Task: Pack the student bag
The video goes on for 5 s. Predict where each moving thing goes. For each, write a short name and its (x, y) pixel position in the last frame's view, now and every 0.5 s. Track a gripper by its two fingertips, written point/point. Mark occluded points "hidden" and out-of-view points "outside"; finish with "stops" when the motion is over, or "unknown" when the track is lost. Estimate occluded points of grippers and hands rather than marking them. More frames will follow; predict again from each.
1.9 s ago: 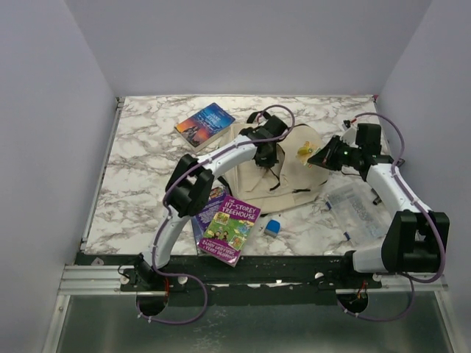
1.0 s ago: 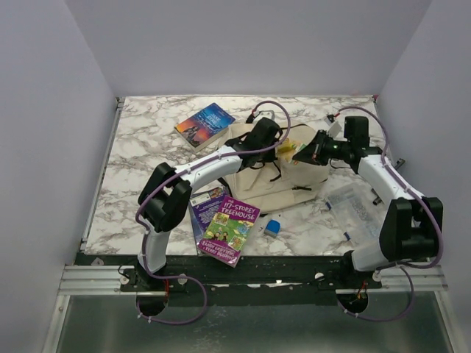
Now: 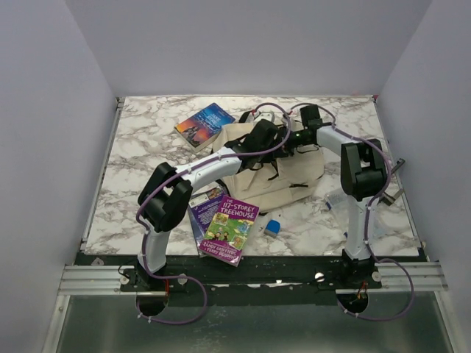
beige canvas backpack: (270, 165) (270, 165) (270, 165) (275, 170) stops
small blue sharpener: (272, 228) (272, 228) (272, 228) (272, 228) hidden hidden hidden hidden (294, 157) (281, 163) hidden
robot's left gripper: (271, 155)/(271, 155) (271, 154)/(271, 154) (273, 158)/(273, 158) (278, 169)/(278, 169) stops
robot's right gripper: (264, 157)/(264, 157) (272, 152)/(280, 158) (280, 178)/(294, 181) (269, 220)/(287, 224) (267, 228)/(286, 234) (263, 226)/(279, 230) (267, 227)/(278, 229) (286, 184)/(297, 186) (291, 158)/(300, 160) (279, 166)/(285, 169) (281, 162)/(288, 168)

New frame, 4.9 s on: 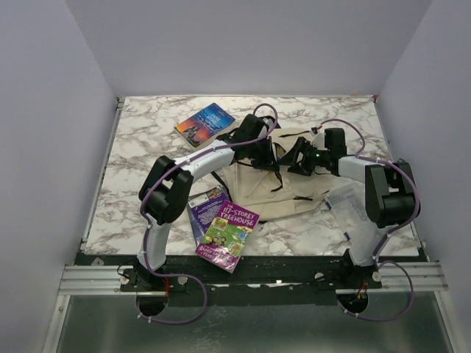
beige canvas backpack: (277, 172) (277, 172) (277, 172) (277, 172) (277, 172) (277, 172) (276, 170) (275, 168) (274, 167) stops
robot's left gripper: (278, 169)/(278, 169) (278, 170)/(278, 170) (275, 171)/(281, 170) (245, 167)/(260, 165) (245, 171)/(259, 169) (249, 172)/(262, 170) (250, 182)/(262, 182) (259, 193)/(271, 193) (276, 198)/(291, 214) (276, 191)/(283, 203) (283, 202)/(283, 202)
robot's right gripper: (279, 162)/(288, 169) (280, 163)/(282, 164) (285, 161)/(292, 164) (279, 178)/(293, 182) (276, 186)/(282, 193) (274, 190)/(279, 196) (278, 184)/(278, 184) (273, 178)/(273, 178) (273, 174)/(273, 174) (272, 173)/(272, 173) (274, 157)/(274, 157)

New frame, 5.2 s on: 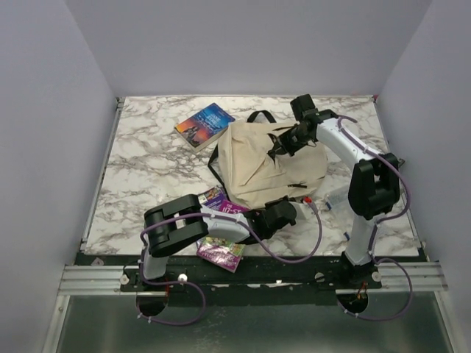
beige canvas backpack: (271, 164) (272, 166) (271, 166) (273, 168) (276, 172) (278, 174) (296, 160) (321, 137) (307, 140) (296, 143) (296, 143)
robot's left gripper: (284, 202)/(284, 202) (284, 210)/(284, 210) (285, 209)/(285, 209) (292, 215)/(299, 234) (291, 175)/(303, 191) (259, 164)/(272, 172) (257, 163)/(270, 172) (256, 162)/(269, 170) (251, 164)/(264, 166) (252, 168)/(264, 167) (248, 165)/(259, 163)
robot's right gripper: (272, 152)/(272, 152) (272, 125)/(272, 125) (264, 126)/(264, 126) (295, 99)/(315, 110) (311, 158)/(332, 168) (312, 164)/(322, 170) (341, 148)/(341, 148) (356, 134)/(356, 134) (319, 163)/(320, 165) (288, 175)/(294, 182) (272, 160)/(283, 165)

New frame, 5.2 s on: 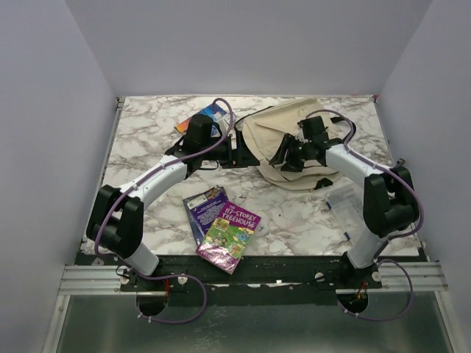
robot's left gripper: (248, 164)/(259, 162) (249, 165)/(260, 162) (250, 165)/(260, 162) (251, 164)/(261, 161) (247, 164)/(257, 154) (246, 167)/(254, 154) (254, 163)/(259, 155) (258, 150)/(258, 150) (250, 148)/(251, 146) (241, 141)/(257, 138) (278, 167)/(285, 176)
robot's right gripper: (270, 163)/(280, 168) (266, 163)/(274, 168) (267, 161)/(270, 164) (269, 162)/(269, 162) (266, 162)/(266, 162) (265, 159)/(265, 159) (263, 160)/(263, 160) (287, 178)/(287, 178) (317, 183)/(317, 183) (307, 177)/(307, 177) (306, 175)/(306, 175)

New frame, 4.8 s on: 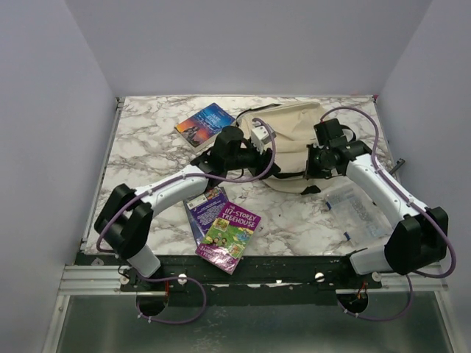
beige canvas backpack: (291, 146) (289, 149) (289, 149) (287, 151) (284, 154) (277, 161) (273, 170) stops
robot's left gripper: (274, 161)/(280, 168) (290, 171)/(295, 179) (291, 168)/(299, 177) (288, 167)/(298, 177) (286, 170)/(286, 170) (272, 163)/(272, 163) (272, 163)/(277, 168) (296, 155)/(307, 168) (310, 183)/(317, 189) (310, 181)/(310, 181) (302, 180)/(302, 180)
robot's right gripper: (305, 176)/(305, 176) (305, 175)/(305, 175) (304, 179)/(304, 179) (304, 177)/(304, 177) (315, 179)/(315, 179) (335, 176)/(335, 176) (330, 176)/(330, 176) (328, 169)/(328, 169) (328, 169)/(328, 169) (333, 170)/(333, 170) (329, 173)/(329, 173)

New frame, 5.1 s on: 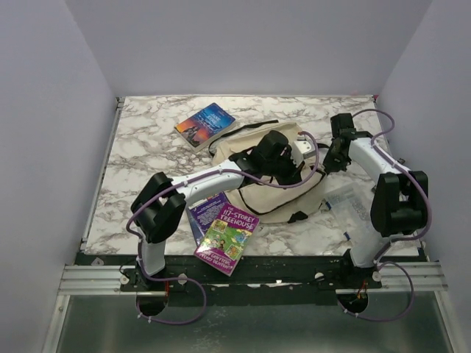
beige canvas backpack: (272, 172) (276, 167) (276, 168) (276, 169) (276, 171) (281, 167) (289, 161) (295, 155) (298, 150) stops
robot's left gripper: (302, 181)/(302, 181) (311, 164)/(319, 176) (308, 181)/(318, 191) (306, 185)/(306, 185) (303, 187)/(303, 187) (302, 170)/(311, 181) (262, 153)/(273, 164) (255, 154)/(267, 163) (250, 151)/(262, 160) (244, 145)/(258, 155) (246, 147)/(259, 157)
robot's right gripper: (331, 170)/(331, 170) (339, 164)/(339, 164) (335, 159)/(335, 159) (345, 162)/(345, 162) (345, 160)/(345, 161) (311, 142)/(332, 151) (292, 144)/(313, 147) (320, 132)/(338, 143) (314, 123)/(338, 133) (246, 225)/(267, 227) (238, 221)/(254, 231)

